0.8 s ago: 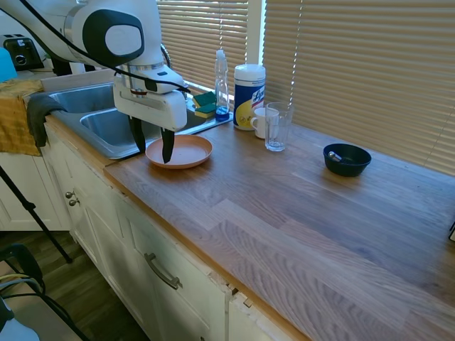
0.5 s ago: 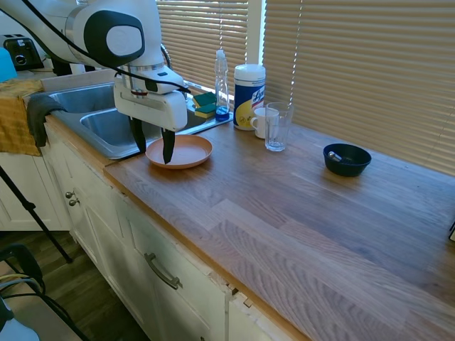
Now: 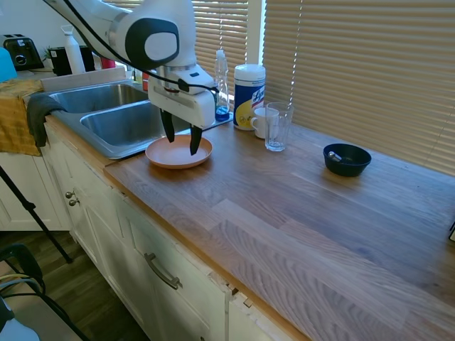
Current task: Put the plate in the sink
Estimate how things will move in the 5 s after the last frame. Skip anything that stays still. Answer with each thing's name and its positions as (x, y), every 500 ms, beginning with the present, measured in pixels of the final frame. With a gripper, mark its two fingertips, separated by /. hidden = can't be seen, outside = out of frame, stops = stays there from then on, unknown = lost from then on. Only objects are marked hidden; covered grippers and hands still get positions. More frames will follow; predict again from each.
orange plate: (179, 151) (179, 151) (179, 151) (178, 150) (175, 149) (173, 147) (154, 126) (141, 125) (132, 134) hidden hidden
gripper: (194, 152)/(173, 140) (212, 163)/(193, 150) (209, 166)/(190, 151) (203, 164)/(191, 155) (201, 163)/(197, 160) (198, 158)/(197, 158) (185, 133)/(185, 133) (156, 111)/(156, 111) (147, 125)/(147, 125) (148, 144)/(148, 144) (150, 142)/(147, 141)

